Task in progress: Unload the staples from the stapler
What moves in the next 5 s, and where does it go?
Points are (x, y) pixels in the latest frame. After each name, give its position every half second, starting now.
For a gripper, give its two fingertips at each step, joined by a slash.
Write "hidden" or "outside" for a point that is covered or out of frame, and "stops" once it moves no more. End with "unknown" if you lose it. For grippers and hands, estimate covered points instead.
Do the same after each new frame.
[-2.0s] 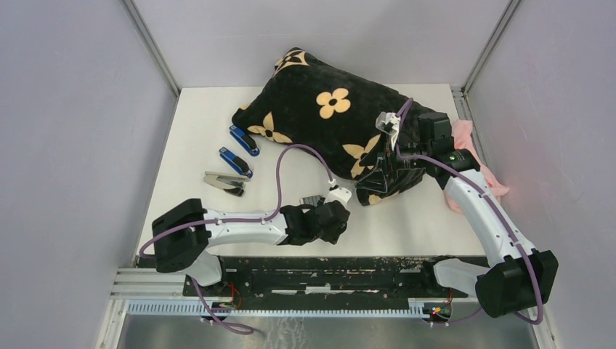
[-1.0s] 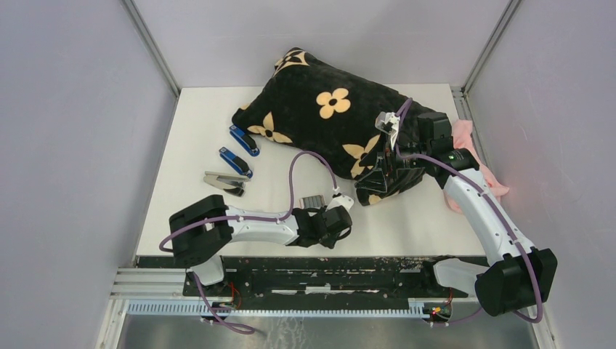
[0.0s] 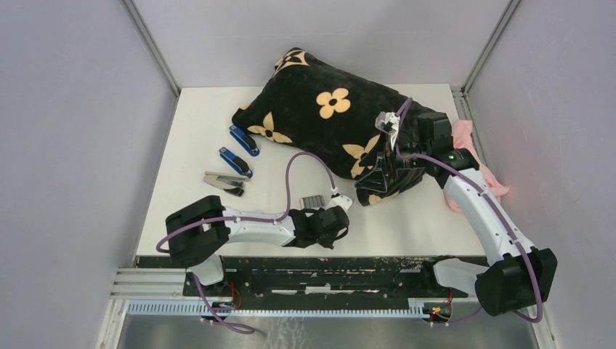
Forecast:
small grey staple strip: hidden (331, 222) (327, 201) (327, 189) (326, 189) (325, 189) (325, 189) (325, 190) (325, 192) stops
robot's left gripper: (331, 235)/(333, 236) (329, 225)/(331, 226) (326, 206)/(327, 207) (327, 194)/(328, 194) (327, 190)/(328, 191) (326, 189)/(326, 190) (325, 189)/(326, 190) (325, 192)/(326, 193) (325, 192)/(326, 193) (322, 190)/(324, 196) (292, 195)/(302, 197)
robot's right gripper: (355, 183)/(359, 164) (354, 182)/(358, 163) (344, 184)/(346, 168) (331, 181)/(332, 173) (326, 179)/(326, 176) (325, 185)/(324, 182) (325, 186)/(324, 183) (326, 185)/(325, 182) (326, 185)/(325, 183) stops

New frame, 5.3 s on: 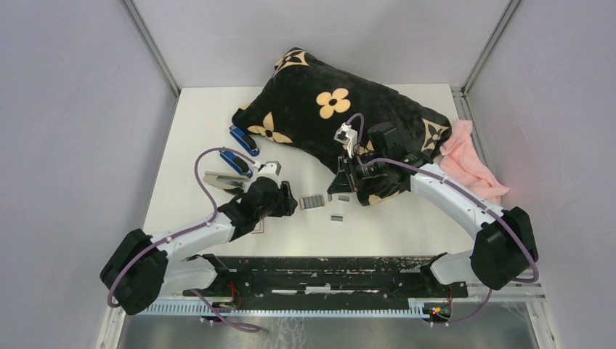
small grey staple strip: (330, 197) (329, 197) (329, 197) (329, 197) (329, 197) (330, 197) (328, 199) (315, 205) (309, 204) stops
robot's left gripper: (283, 202)/(296, 202) (288, 202)/(302, 202) (295, 200)/(308, 200) (297, 203)/(305, 203) (299, 203)/(304, 203) (300, 202)/(303, 202) (298, 202)/(303, 202) (282, 196)/(289, 195) stops
robot's right gripper: (328, 190)/(329, 189) (328, 190)/(329, 189) (328, 190)/(329, 189) (328, 190)/(329, 189) (328, 190)/(329, 189) (328, 191)/(329, 190) (326, 194)/(327, 193) (311, 200)/(313, 199) (307, 199)/(309, 198) stops

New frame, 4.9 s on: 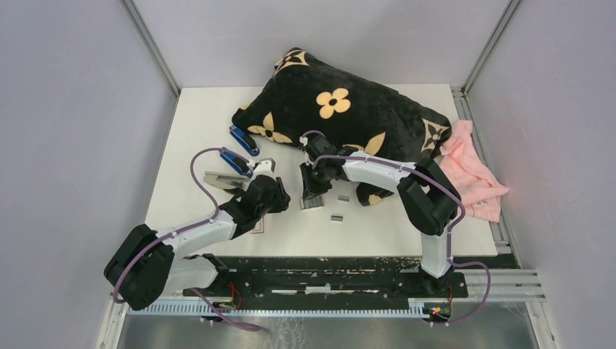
robot's left gripper: (282, 197)/(289, 197) (282, 198)/(288, 197) (282, 198)/(288, 198) (282, 198)/(288, 197) (282, 198)/(288, 197) (286, 198)/(293, 198) (293, 201)/(305, 207) (302, 206)/(312, 214) (302, 204)/(312, 213) (298, 206)/(307, 215) (291, 189)/(304, 193)
robot's right gripper: (305, 198)/(307, 197) (305, 198)/(307, 197) (304, 198)/(307, 197) (304, 199)/(308, 199) (303, 200)/(308, 199) (302, 194)/(305, 192) (332, 184)/(333, 172) (344, 192)/(342, 174) (347, 197)/(346, 178) (348, 199)/(348, 181) (347, 203)/(346, 185)

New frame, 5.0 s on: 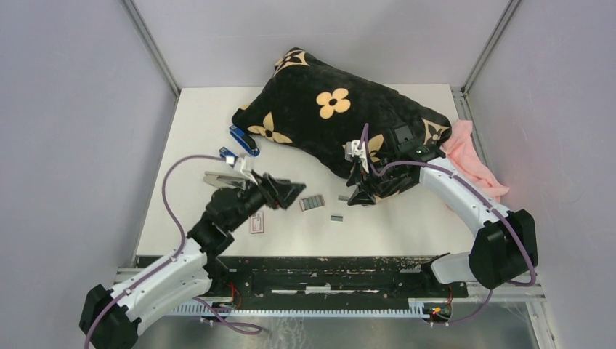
robot's left gripper: (290, 180)/(304, 184) (290, 125)/(302, 128) (314, 133)/(326, 139) (310, 131)/(324, 135) (304, 130)/(318, 135) (297, 137)/(312, 142) (281, 195)/(299, 200) (271, 201)/(289, 205) stops
robot's right gripper: (347, 203)/(346, 185) (347, 203)/(346, 185) (347, 203)/(346, 185) (347, 203)/(346, 185) (347, 202)/(346, 185) (347, 203)/(346, 185) (346, 200)/(348, 184) (339, 202)/(343, 192) (340, 200)/(344, 191) (344, 202)/(347, 194) (344, 204)/(346, 198)

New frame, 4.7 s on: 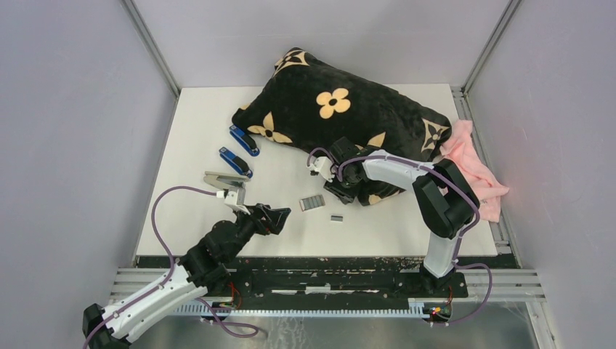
small grey staple strip: hidden hidden hidden hidden (335, 197) (331, 199) (328, 202) (326, 204) stops
robot's left gripper: (270, 205)/(289, 208) (270, 206)/(289, 209) (272, 209)/(290, 211) (277, 212)/(294, 216) (285, 202)/(298, 211) (292, 201)/(306, 211) (298, 191)/(307, 204) (299, 189)/(306, 203) (309, 191)/(314, 202) (316, 196)/(319, 206) (323, 199)/(324, 206)
robot's right gripper: (344, 202)/(346, 196) (344, 203)/(346, 198) (345, 203)/(345, 200) (343, 202)/(343, 200) (339, 197)/(339, 195) (334, 202)/(335, 200) (331, 204)/(331, 203) (330, 206)/(330, 204) stops

